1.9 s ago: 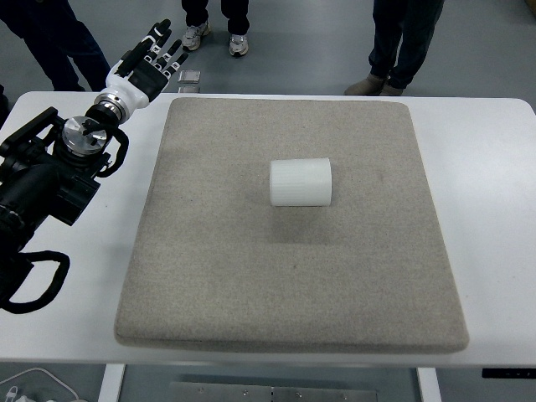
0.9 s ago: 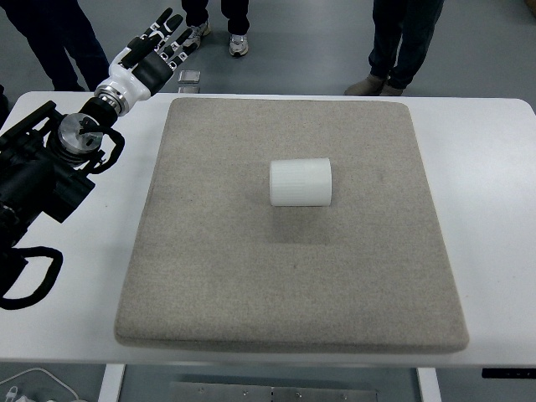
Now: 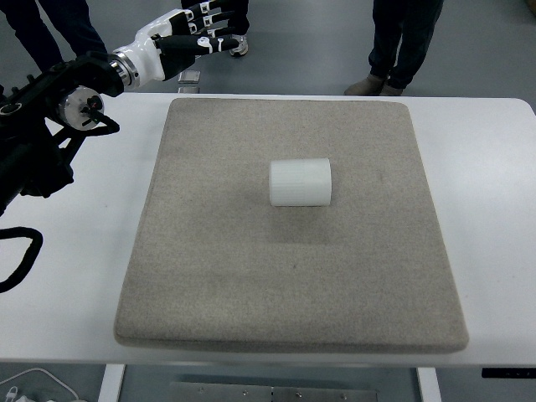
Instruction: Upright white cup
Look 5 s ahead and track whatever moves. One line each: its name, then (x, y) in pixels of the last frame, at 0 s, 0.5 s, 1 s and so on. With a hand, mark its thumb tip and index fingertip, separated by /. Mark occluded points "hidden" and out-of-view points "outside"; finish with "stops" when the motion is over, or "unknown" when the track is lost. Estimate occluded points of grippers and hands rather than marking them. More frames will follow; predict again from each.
white cup: (301, 183) (301, 183) (301, 183) (301, 183) (301, 183) (301, 183) (301, 183) (300, 184) (299, 185) (307, 169) (309, 136)
black and white robot hand: (239, 44)/(232, 0) (298, 93)/(314, 25) (309, 140)/(334, 81) (306, 170)/(335, 114) (308, 186)/(337, 132) (308, 198)/(337, 146) (305, 204)/(335, 153) (306, 207)/(335, 158) (306, 210)/(334, 164) (315, 192)/(340, 145) (317, 155)/(337, 104)

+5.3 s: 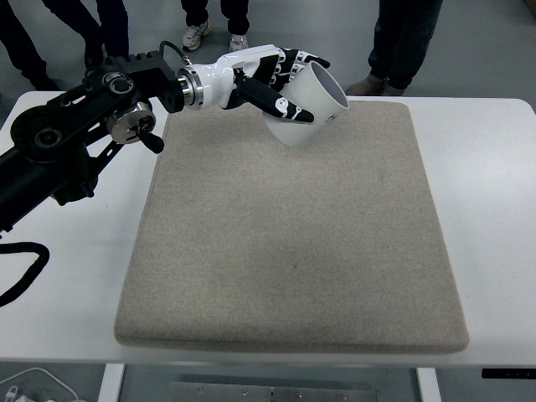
white cup: (306, 104) (276, 62) (246, 49) (231, 62) (237, 96) (241, 127) (244, 141) (244, 152) (242, 156) (240, 153) (238, 152)
black and white robot hand: (313, 119)/(329, 64) (279, 75)/(287, 14) (247, 64)/(247, 0) (233, 79)/(232, 14) (240, 112)/(238, 50) (245, 141)/(244, 85) (248, 153)/(246, 99) (249, 163)/(247, 112) (247, 167)/(245, 116) (247, 164)/(243, 113) (247, 161)/(242, 108)

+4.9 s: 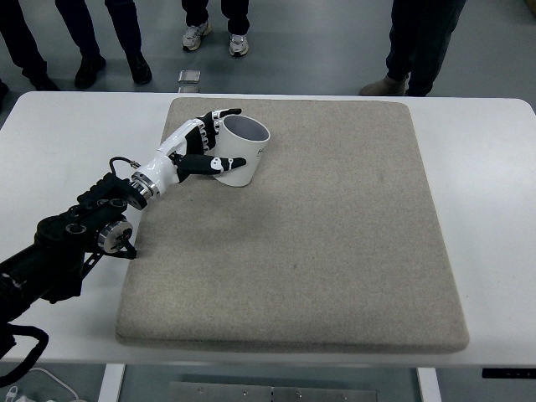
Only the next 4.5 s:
white cup: (240, 151) (231, 155) (227, 157) stops
black and white robot hand: (246, 162)/(241, 111) (250, 161)/(243, 101) (246, 151)/(239, 89) (238, 97)/(226, 32) (196, 42)/(180, 0) (126, 0)/(109, 0) (148, 0)/(126, 0) (166, 12)/(141, 0) (176, 34)/(158, 29) (186, 35)/(169, 31)

